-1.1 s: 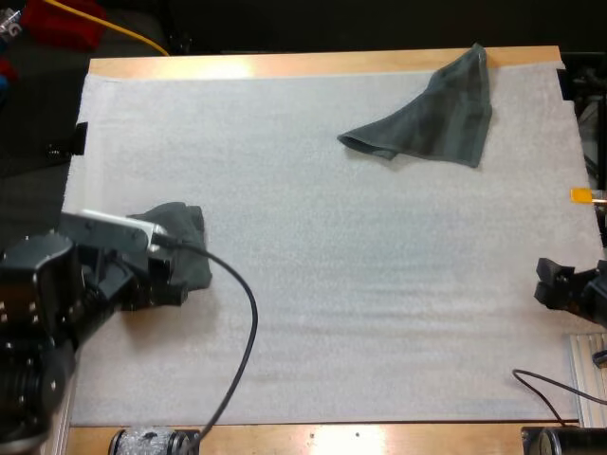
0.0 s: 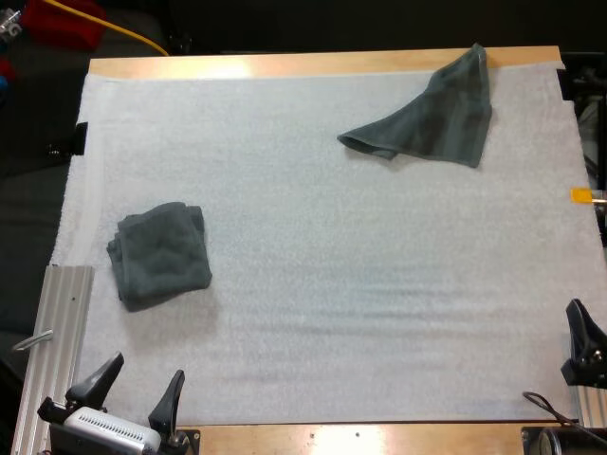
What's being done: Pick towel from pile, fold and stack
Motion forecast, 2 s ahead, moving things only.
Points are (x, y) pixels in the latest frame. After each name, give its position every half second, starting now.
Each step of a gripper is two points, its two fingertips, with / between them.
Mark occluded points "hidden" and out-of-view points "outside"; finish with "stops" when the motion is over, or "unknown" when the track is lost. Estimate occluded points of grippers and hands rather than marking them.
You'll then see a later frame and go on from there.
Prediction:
robot's left gripper: (124, 364)/(177, 377) (130, 376)/(182, 390) (130, 355)/(183, 369) (149, 327)/(198, 341) (154, 323)/(202, 337)
robot's right gripper: (575, 311)/outside (563, 338)/outside (552, 319)/outside (541, 313)/(602, 304) (532, 320)/(590, 312)

